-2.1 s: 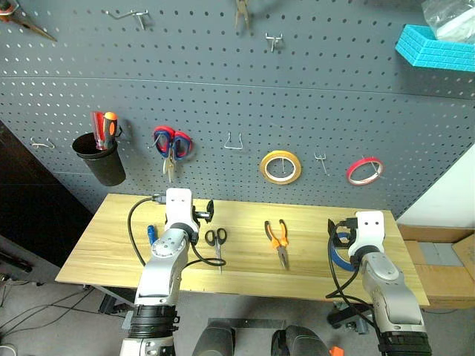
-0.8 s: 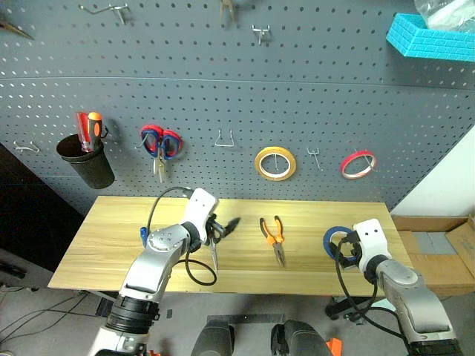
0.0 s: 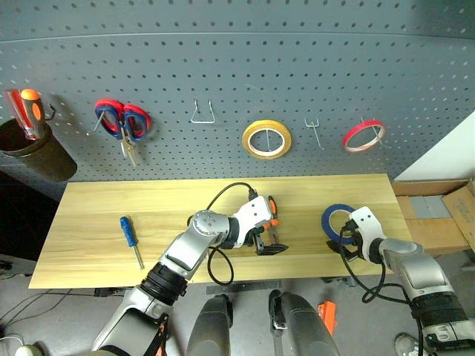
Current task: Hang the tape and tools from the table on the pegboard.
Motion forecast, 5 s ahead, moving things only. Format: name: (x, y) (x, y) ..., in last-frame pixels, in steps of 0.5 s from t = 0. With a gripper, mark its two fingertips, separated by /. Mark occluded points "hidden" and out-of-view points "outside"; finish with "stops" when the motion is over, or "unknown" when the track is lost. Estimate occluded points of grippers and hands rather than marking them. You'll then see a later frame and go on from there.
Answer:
blue tape roll: (340, 224) (350, 220) (362, 217) (375, 214) (359, 183) (346, 160) (334, 153) (328, 154) (331, 161) (327, 153) (323, 147)
left gripper: (263, 225)/(289, 247) (269, 213)/(295, 237) (275, 198)/(300, 222) (281, 182)/(304, 207) (270, 169)/(296, 190) (268, 165)/(295, 184) (266, 166)/(294, 184) (269, 159)/(296, 177) stops
right gripper: (327, 243)/(355, 230) (333, 236)/(354, 225) (341, 234)/(356, 224) (350, 231)/(357, 224) (336, 205)/(343, 197) (327, 183)/(332, 174) (317, 177)/(322, 167) (314, 176)/(317, 167) (317, 183)/(321, 174) (315, 176)/(317, 166) (312, 172)/(316, 159)

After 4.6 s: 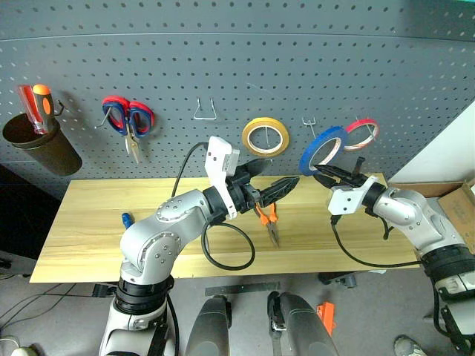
blue tape roll: (323, 151) (323, 145) (319, 144) (312, 145) (311, 144) (314, 143) (313, 142) (312, 141) (314, 141) (313, 141) (317, 142)
left gripper: (272, 159)/(300, 177) (271, 161)/(298, 178) (270, 169)/(297, 186) (269, 181)/(295, 198) (233, 210)/(261, 226) (185, 233)/(215, 250) (183, 233)/(211, 251) (182, 233)/(210, 252) (184, 231)/(212, 250) (189, 225)/(217, 245) (203, 194)/(235, 214)
right gripper: (312, 174)/(314, 165) (312, 171)/(316, 157) (315, 186)/(325, 166) (320, 213)/(338, 187) (299, 225)/(326, 205) (262, 218)/(295, 207) (261, 214)/(291, 206) (259, 210)/(287, 204) (259, 208)/(282, 204) (262, 207)/(279, 204) (261, 206)/(280, 197)

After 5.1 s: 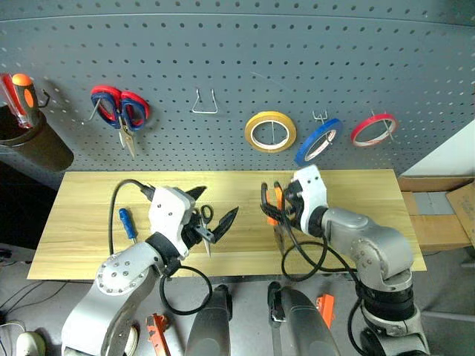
blue tape roll: (318, 142) (335, 142) (360, 148) (367, 151) (363, 151) (360, 150) (354, 149) (330, 146) (313, 143) stops
orange-handled pliers: (275, 215) (255, 140) (237, 68) (251, 21) (253, 59) (256, 91) (254, 92) (229, 97) (210, 100) (205, 101) (204, 101)
small black-handled scissors: (203, 225) (209, 222) (222, 219) (228, 217) (227, 217) (227, 216) (226, 216) (214, 220) hidden (202, 225) (202, 225)
blue screwdriver: (131, 231) hidden (154, 216) (162, 211) (162, 210) (162, 209) (161, 210) (147, 220) (136, 228) (133, 230) (132, 231)
left gripper: (206, 187)/(239, 207) (176, 166)/(216, 182) (150, 165)/(194, 176) (145, 165)/(191, 175) (149, 167)/(194, 178) (153, 170)/(198, 181) (139, 193)/(186, 197) (152, 205)/(196, 204) (180, 219)/(220, 218) (180, 234)/(219, 233) (178, 237)/(217, 236)
right gripper: (260, 205)/(281, 196) (240, 127)/(266, 121) (216, 55)/(255, 40) (224, 4)/(266, 0) (225, 49)/(267, 30) (231, 89)/(272, 58) (260, 134)/(299, 101) (276, 199)/(301, 164) (278, 233)/(292, 197) (277, 241)/(288, 204) (282, 251)/(291, 215)

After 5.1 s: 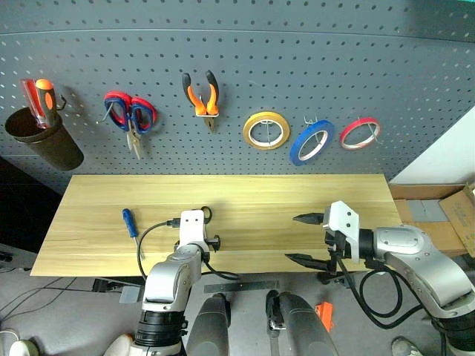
blue tape roll: (312, 142) (310, 142) (310, 142) (310, 144) (311, 146) (316, 150) (321, 152) stops
orange-handled pliers: (203, 101) (204, 101) (203, 101) (206, 103) (209, 104) (216, 108) (222, 109) (226, 109) stops
small black-handled scissors: (202, 225) (202, 225) (203, 224) (197, 200) (191, 175) (151, 131) (113, 132) (116, 130) (120, 128) (138, 131) (142, 134)
blue screwdriver: (132, 231) (132, 231) (132, 231) (134, 231) (135, 231) hidden (145, 231) (147, 229) (149, 226) (148, 227) hidden
left gripper: (179, 237)/(217, 237) (183, 237)/(220, 236) (196, 239)/(203, 239) (189, 215)/(195, 216) (182, 191)/(188, 192) (142, 152)/(149, 154) (103, 156)/(112, 156) (108, 152)/(116, 153) (112, 149)/(120, 150) (130, 152)/(137, 153) (133, 154)/(140, 155)
right gripper: (284, 254)/(292, 219) (285, 254)/(294, 217) (288, 251)/(297, 216) (289, 224)/(303, 190) (290, 197)/(309, 165) (293, 164)/(314, 134) (288, 169)/(306, 141) (287, 169)/(306, 141) (286, 169)/(306, 142) (287, 172)/(308, 145) (288, 174)/(309, 146)

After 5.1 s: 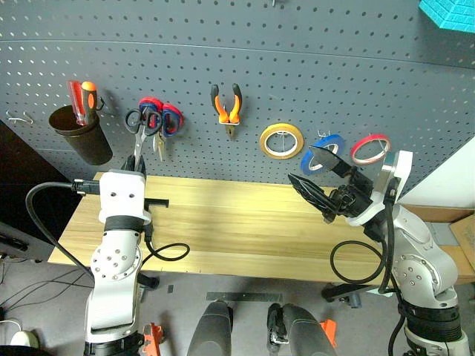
blue tape roll: (323, 154) (322, 154) (319, 154) (318, 153) (317, 148) (317, 144) (316, 140) (313, 139) (319, 140) (328, 145) (340, 150)
orange-handled pliers: (228, 111) (227, 111) (224, 111) (221, 110) (216, 105) (212, 100) (207, 94) (200, 94) (206, 95) (222, 98) (240, 101)
small black-handled scissors: (142, 134) (144, 140) (147, 138) (147, 133) (141, 128) (135, 124) (128, 120) (122, 121) (127, 121) (144, 120) (165, 116)
blue screwdriver: hidden hidden hidden hidden hidden (135, 228) (134, 227) (132, 230) (126, 215) (78, 149) (31, 68)
left gripper: (133, 154)/(140, 155) (133, 162)/(144, 163) (123, 162)/(156, 166) (115, 166)/(162, 171) (112, 185)/(157, 187) (109, 204)/(152, 203) (109, 220)/(144, 217) (122, 219)/(136, 217) (122, 209)/(132, 208) (75, 148)/(86, 147) (29, 75)/(40, 75)
right gripper: (288, 174)/(310, 146) (289, 173)/(311, 145) (289, 173)/(311, 145) (284, 177)/(305, 149) (258, 197)/(277, 166) (232, 218)/(249, 182) (227, 227)/(243, 191) (228, 222)/(246, 187) (230, 198)/(251, 169) (236, 170)/(254, 146) (237, 139)/(255, 119)

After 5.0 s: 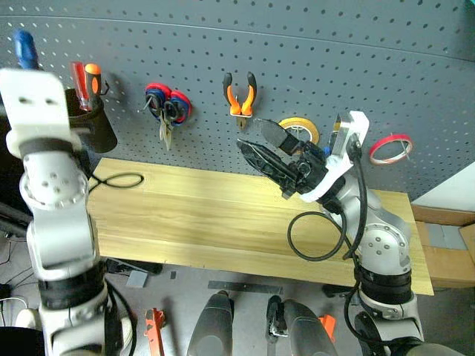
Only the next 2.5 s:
blue screwdriver: (31, 68) (29, 36) (53, 36) (71, 78) (73, 99) (70, 111)
left gripper: (29, 75)/(40, 75) (30, 49)/(39, 48) (52, 47)/(62, 47) (68, 77)/(78, 76) (53, 82)/(91, 76) (59, 69)/(120, 60)
right gripper: (237, 139)/(255, 119) (226, 122)/(247, 102) (221, 126)/(244, 107) (223, 130)/(247, 109) (225, 132)/(249, 111) (240, 143)/(264, 118)

